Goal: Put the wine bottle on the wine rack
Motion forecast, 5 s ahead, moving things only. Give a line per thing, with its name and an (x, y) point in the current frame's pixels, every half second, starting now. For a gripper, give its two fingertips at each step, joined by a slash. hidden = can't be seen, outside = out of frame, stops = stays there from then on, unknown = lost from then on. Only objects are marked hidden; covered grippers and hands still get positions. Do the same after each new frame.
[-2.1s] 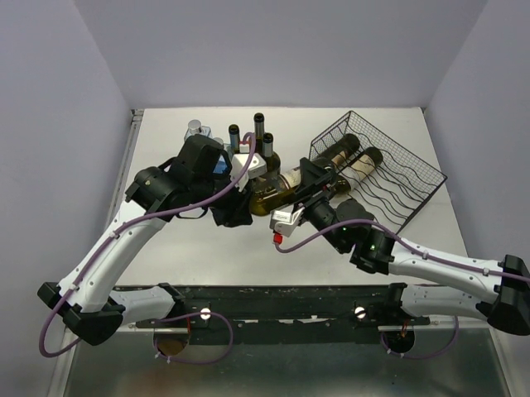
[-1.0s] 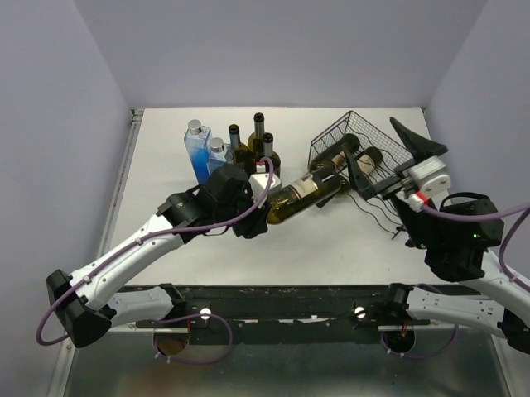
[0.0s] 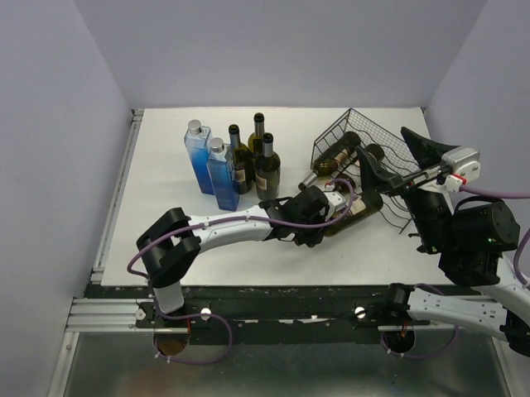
dark green wine bottle with cream label: (349, 214) (357, 211) (366, 205) (374, 195) (378, 190) stops
robot's left gripper: (314, 233)/(320, 240) (318, 234)/(324, 241) (334, 228)/(341, 233) (350, 215)/(358, 219) (355, 213)/(363, 216) (351, 206)/(371, 214) (339, 207)/(362, 219) (300, 192)/(325, 208) (249, 160)/(276, 164) (254, 147)/(279, 150) (264, 148)/(273, 150)
robot's right gripper: (358, 145)/(399, 127) (354, 148)/(395, 130) (351, 151)/(391, 134) (351, 155)/(389, 139) (351, 160)/(387, 144) (351, 161)/(387, 146) (354, 160)/(390, 147) (359, 149)/(394, 141) (337, 143)/(372, 137) (341, 148)/(374, 143) (330, 154)/(364, 148)

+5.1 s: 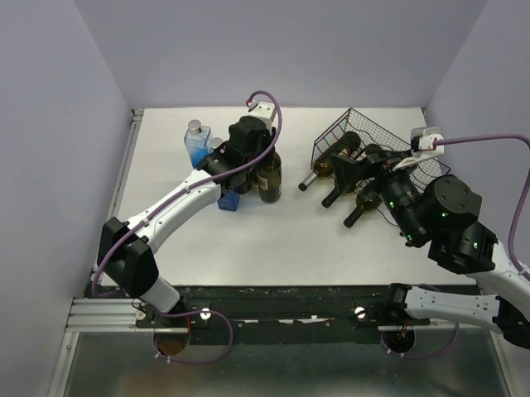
olive green wine bottle with silver neck: (269, 172) (266, 174) (266, 185) (267, 198) (264, 198) (260, 192) (268, 187) (282, 184) (283, 183) (286, 178) (286, 174)
robot's left gripper: (264, 147)/(273, 149) (263, 151)/(272, 155) (257, 147)/(265, 154) (261, 171)/(266, 181) (256, 177)/(260, 188) (250, 175)/(256, 192) (232, 153)/(251, 194) (230, 156)/(249, 192) (242, 185)/(258, 213) (248, 193)/(259, 209) (250, 195)/(256, 203)
robot's right gripper: (333, 154)/(366, 148) (323, 167)/(356, 156) (285, 206)/(309, 182) (265, 220)/(284, 192) (255, 221)/(273, 194) (254, 213)/(271, 187) (272, 193)/(290, 167) (291, 180)/(304, 157) (298, 175)/(307, 155) (297, 171)/(306, 151) (299, 170)/(308, 150)

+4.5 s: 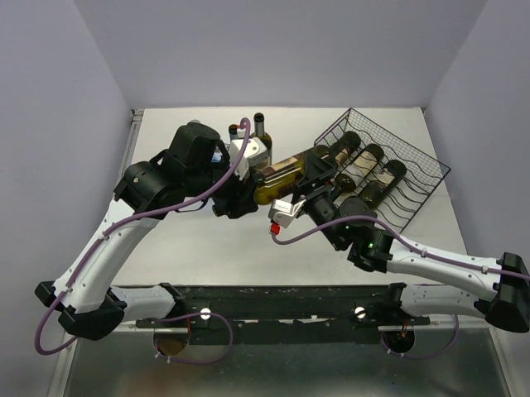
olive green wine bottle with silver neck: (286, 178) (286, 174) (283, 147) (300, 161) (334, 203) (361, 233) (370, 230) (377, 226) (388, 219) (397, 211) (401, 206)
robot's left gripper: (248, 194)/(258, 208) (250, 195)/(256, 203) (247, 170)/(255, 177) (264, 197)/(271, 203) (308, 235)/(315, 241) (338, 246)/(345, 252) (348, 250)/(355, 255) (349, 244)/(357, 248) (368, 236)/(376, 240) (380, 231)/(388, 234) (382, 221)/(390, 224)
robot's right gripper: (297, 171)/(306, 151) (299, 170)/(309, 150) (307, 167)/(325, 145) (342, 146)/(385, 124) (355, 143)/(401, 125) (370, 147)/(415, 132) (377, 148)/(420, 132) (375, 158)/(414, 142) (371, 162)/(410, 146) (372, 166)/(409, 150) (369, 170)/(406, 155)

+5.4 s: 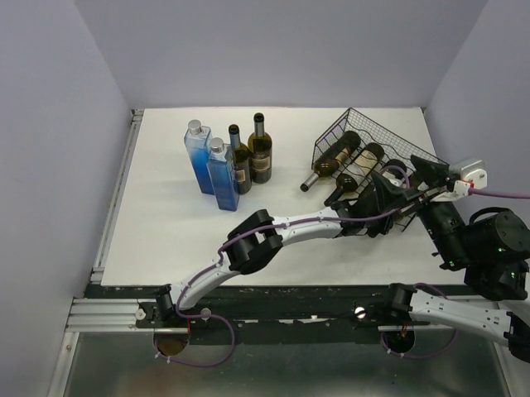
square blue glass bottle: (223, 176) (223, 176) (223, 176) (223, 176) (223, 176) (223, 176) (223, 176) (223, 176) (223, 184) (234, 187) (237, 185)
robot's left gripper: (381, 220)/(390, 224) (389, 216)/(401, 223) (380, 218)/(398, 228) (346, 204)/(364, 224) (257, 175)/(284, 191) (195, 152)/(228, 159) (210, 155)/(238, 162) (211, 156)/(231, 160) (212, 161)/(232, 167) (219, 159)/(238, 170) (222, 162)/(240, 175)
robot's right gripper: (373, 170)/(409, 154) (377, 168)/(414, 154) (374, 167)/(412, 153) (371, 158)/(407, 151) (352, 134)/(391, 137) (313, 141)/(351, 139) (303, 147)/(341, 144) (302, 152)/(338, 149) (282, 178)/(313, 161) (244, 217)/(263, 189) (235, 222)/(252, 195)

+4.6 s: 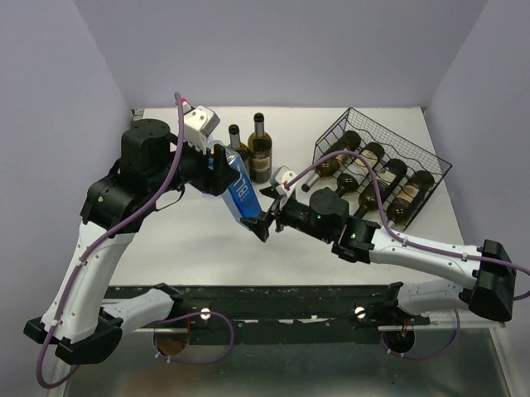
square blue glass bottle: (237, 187) (237, 184) (238, 180) (238, 175) (250, 177) (255, 184) (255, 187) (256, 186) (257, 186) (253, 177) (243, 157)
robot's left gripper: (220, 161)/(240, 173) (221, 161)/(240, 174) (221, 161)/(239, 174) (209, 150)/(236, 176) (191, 143)/(221, 173) (218, 162)/(241, 188) (230, 190)/(247, 217) (233, 195)/(246, 214) (234, 195)/(248, 212) (229, 185)/(245, 202) (216, 170)/(235, 185)
robot's right gripper: (242, 218)/(260, 191) (234, 224)/(251, 197) (234, 213)/(248, 191) (249, 189)/(264, 169) (267, 174)/(280, 156) (273, 174)/(278, 159) (273, 178)/(274, 162) (274, 177)/(275, 161) (276, 177)/(277, 162) (276, 172)/(282, 151) (290, 169)/(302, 149)

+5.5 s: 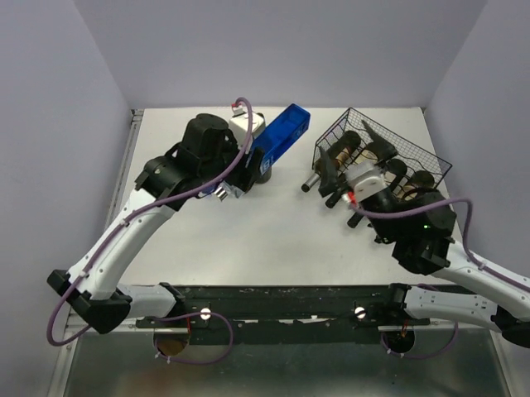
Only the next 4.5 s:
square blue glass bottle: (267, 149) (312, 150) (325, 144) (335, 141) stops
robot's left gripper: (242, 161)/(261, 174) (290, 157)/(307, 169) (314, 138)/(330, 149) (317, 145)/(332, 156) (317, 146)/(332, 157) (318, 135)/(339, 150) (300, 126)/(325, 143) (217, 132)/(248, 144) (182, 137)/(213, 140) (187, 137)/(213, 140)
robot's right gripper: (321, 146)/(360, 121) (347, 127)/(389, 118) (365, 131)/(405, 129) (373, 134)/(414, 133) (375, 135)/(415, 134) (373, 137)/(413, 135) (375, 136)/(414, 136) (327, 133)/(367, 127) (298, 137)/(337, 127) (298, 136)/(337, 126)

